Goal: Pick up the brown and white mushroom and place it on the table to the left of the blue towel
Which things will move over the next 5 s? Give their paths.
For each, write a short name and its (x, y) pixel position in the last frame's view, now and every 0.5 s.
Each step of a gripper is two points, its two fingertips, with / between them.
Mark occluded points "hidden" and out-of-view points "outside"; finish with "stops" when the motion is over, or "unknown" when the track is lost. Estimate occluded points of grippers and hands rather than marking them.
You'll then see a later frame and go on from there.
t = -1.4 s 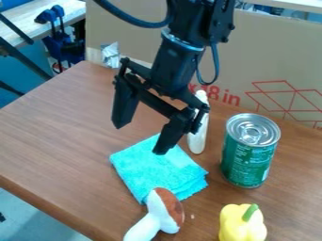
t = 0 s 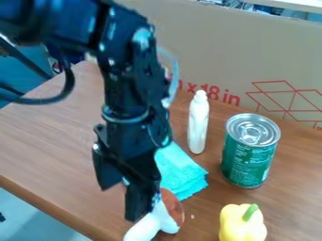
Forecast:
brown and white mushroom: (156, 216) (156, 216) (156, 217) (160, 217) (160, 217) (141, 189) (110, 145) (80, 110) (57, 120) (52, 140) (45, 142)
black robot gripper: (104, 189)/(131, 219) (107, 208)/(132, 237) (104, 221)/(130, 239) (120, 222)/(147, 239) (130, 225)/(152, 239) (116, 199)/(135, 212) (87, 152)/(105, 165) (60, 118)/(77, 128) (39, 130)/(56, 136) (34, 146)/(53, 151) (19, 132)/(51, 137)

